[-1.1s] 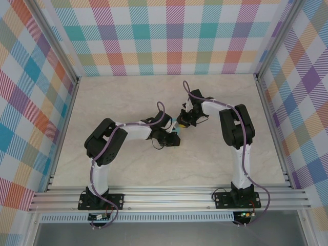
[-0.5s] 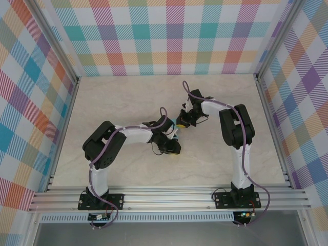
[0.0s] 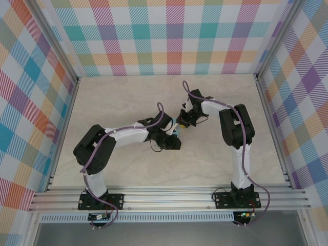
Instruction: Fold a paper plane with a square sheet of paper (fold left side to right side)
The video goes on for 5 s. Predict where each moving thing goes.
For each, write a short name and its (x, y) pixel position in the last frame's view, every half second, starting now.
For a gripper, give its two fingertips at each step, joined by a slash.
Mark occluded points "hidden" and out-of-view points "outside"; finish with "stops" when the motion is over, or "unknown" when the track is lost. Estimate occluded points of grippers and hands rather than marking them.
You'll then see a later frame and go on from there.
turquoise paper plane: (176, 129) (176, 129) (176, 129) (176, 129) (175, 129) (174, 127) (172, 123) (183, 131) (183, 131) (182, 130) (186, 109)
robot's left gripper: (178, 149)/(180, 149) (179, 148)/(181, 147) (178, 150)/(179, 150) (173, 140)/(178, 140) (154, 127)/(163, 126) (149, 125)/(159, 124) (141, 123)/(152, 122) (138, 123)/(150, 122) (137, 123)/(150, 122) (136, 124)/(150, 122) (133, 125)/(152, 124)
robot's right gripper: (177, 126)/(177, 126) (177, 126)/(177, 126) (177, 126)/(177, 126) (177, 120)/(181, 121) (172, 127)/(181, 127) (178, 133)/(179, 133) (177, 128)/(177, 128) (185, 131)/(193, 132) (180, 138)/(187, 138) (179, 137)/(180, 137) (184, 111)/(185, 111)

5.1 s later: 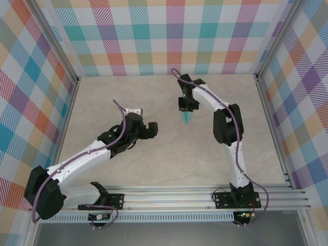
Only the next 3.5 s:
turquoise paper plane: (187, 104) (186, 109) stops
robot's left gripper: (135, 125)/(153, 125) (141, 127)/(158, 130) (142, 128)/(159, 131) (139, 126)/(157, 128) (115, 120)/(133, 115) (90, 130)/(109, 123) (97, 129)/(115, 125) (104, 125)/(121, 123)
robot's right gripper: (185, 111)/(186, 111) (184, 117)/(186, 117) (182, 117)/(186, 117) (182, 114)/(187, 114) (195, 110)/(214, 109) (222, 131)/(240, 134) (215, 119)/(232, 119) (216, 118)/(232, 117)

